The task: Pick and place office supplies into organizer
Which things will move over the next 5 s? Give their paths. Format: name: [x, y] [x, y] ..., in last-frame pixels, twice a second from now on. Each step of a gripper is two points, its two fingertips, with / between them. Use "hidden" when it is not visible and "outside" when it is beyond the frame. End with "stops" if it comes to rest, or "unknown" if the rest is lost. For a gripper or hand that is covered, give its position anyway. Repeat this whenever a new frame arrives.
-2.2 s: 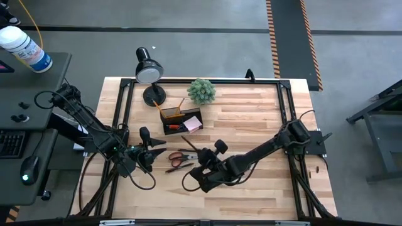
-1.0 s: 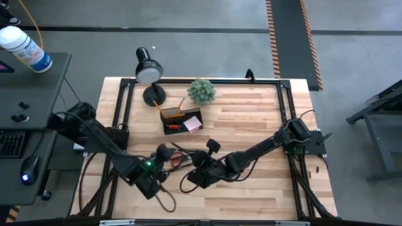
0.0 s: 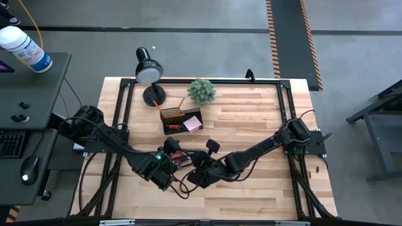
black pen: [182, 150] [178, 143] [175, 135] [172, 128] hidden hidden hidden hidden hidden hidden hidden
robot's left gripper: [179, 141]/[176, 144] [178, 143]/[178, 143] [173, 141]/[173, 142] [162, 118]/[162, 119] [162, 107]/[162, 107] [161, 97]/[161, 97] [155, 96]/[155, 96] [154, 103]/[154, 103] [156, 105]/[156, 106] [157, 106]/[155, 109] [158, 107]/[156, 110]
robot's right gripper: [190, 155]/[190, 154] [189, 156]/[189, 156] [189, 158]/[191, 154] [194, 166]/[195, 162] [205, 174]/[206, 171] [211, 175]/[212, 173] [211, 173]/[212, 171] stops

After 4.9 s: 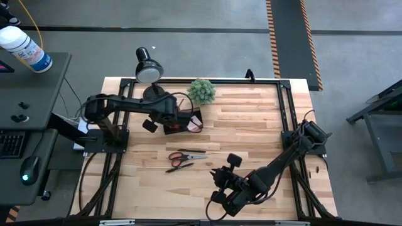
robot's left gripper: [158, 107]/[156, 110] [156, 117]/[155, 120] [157, 154]/[155, 158] [159, 167]/[159, 171] [163, 171]/[163, 175] [166, 171]/[166, 174] [168, 170]/[169, 173] [172, 168]/[172, 172] [174, 168]/[174, 171] [174, 171]/[174, 173] [174, 175]/[174, 175]

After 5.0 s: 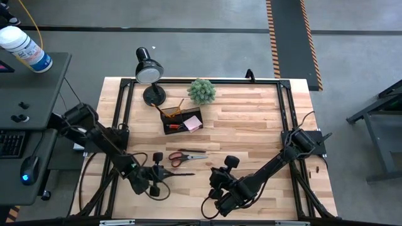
black pen: [180, 175] [183, 179] [183, 180] [183, 180] [183, 179] [184, 179] [184, 178] [183, 178] [183, 178] [180, 167] [178, 161]
robot's left gripper: [174, 175]/[174, 175] [172, 177]/[172, 177] [166, 181]/[166, 185] [173, 180]/[173, 187] [178, 175]/[179, 181] [181, 177]/[181, 178] [181, 179]/[181, 180] [181, 179]/[181, 179] [181, 178]/[181, 178] [179, 168]/[179, 168] [174, 160]/[174, 160]
robot's right gripper: [212, 167]/[212, 167] [212, 168]/[212, 167] [212, 168]/[212, 167] [211, 168]/[211, 168] [211, 168]/[211, 168] [211, 168]/[211, 168] [211, 168]/[211, 168] [211, 168]/[211, 168] [209, 168]/[209, 167] [203, 168]/[203, 167] [191, 160]/[192, 160]

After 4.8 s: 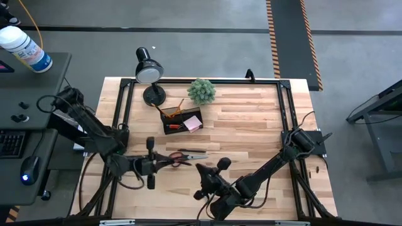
black pen: [178, 161] [177, 161] [175, 163] [175, 163] [175, 163] [174, 163] [173, 154] hidden hidden hidden [169, 112]
robot's left gripper: [175, 161]/[175, 161] [172, 159]/[172, 159] [170, 159]/[170, 159] [170, 159]/[170, 159] [170, 160]/[170, 160] [171, 158]/[171, 161] [170, 144]/[171, 153] [151, 143]/[155, 150] [150, 147]/[153, 153] stops
robot's right gripper: [196, 164]/[196, 163] [180, 163]/[183, 159] [173, 171]/[178, 162] [173, 166]/[175, 161] [171, 164]/[172, 162] [171, 164]/[171, 163] [172, 154]/[173, 152] [172, 124]/[173, 123] [175, 100]/[176, 99] [173, 106]/[174, 105] [170, 108]/[173, 105]

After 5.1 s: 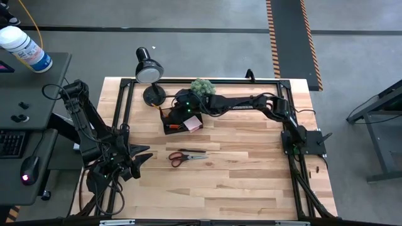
robot's left gripper: [150, 147]/[153, 153] [151, 150]/[153, 156] [152, 152]/[154, 158] [152, 152]/[154, 159] [152, 153]/[154, 160] [152, 151]/[154, 157] [157, 150]/[158, 158] [164, 137]/[165, 145] [165, 133]/[166, 140] stops
robot's right gripper: [170, 108]/[174, 105] [168, 116]/[171, 110] [199, 144]/[201, 139] [227, 147]/[228, 142] [241, 142]/[243, 140] [236, 141]/[237, 140] [223, 145]/[223, 144] [211, 151]/[211, 150] [207, 153]/[207, 149] [206, 151]/[206, 148] [203, 154]/[203, 151]

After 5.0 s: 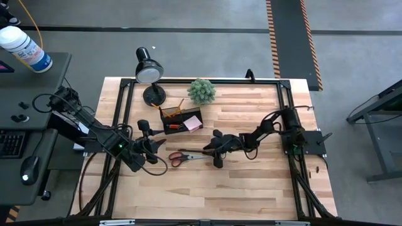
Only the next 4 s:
black pen: [192, 151] [190, 151] [188, 151] [188, 141] [190, 127] [185, 117] [175, 113] [173, 114] [172, 114]
robot's left gripper: [165, 131]/[166, 138] [165, 131]/[166, 138] [164, 131]/[166, 138] [164, 131]/[165, 138] [163, 131]/[165, 138] [161, 137]/[161, 144] stops
robot's right gripper: [203, 154]/[203, 151] [202, 152]/[202, 152] [199, 152]/[199, 151] [200, 144]/[200, 143] [196, 126]/[196, 125] [191, 113]/[191, 113] [185, 109]/[185, 109] [182, 111]/[181, 108] [180, 116]/[178, 111]

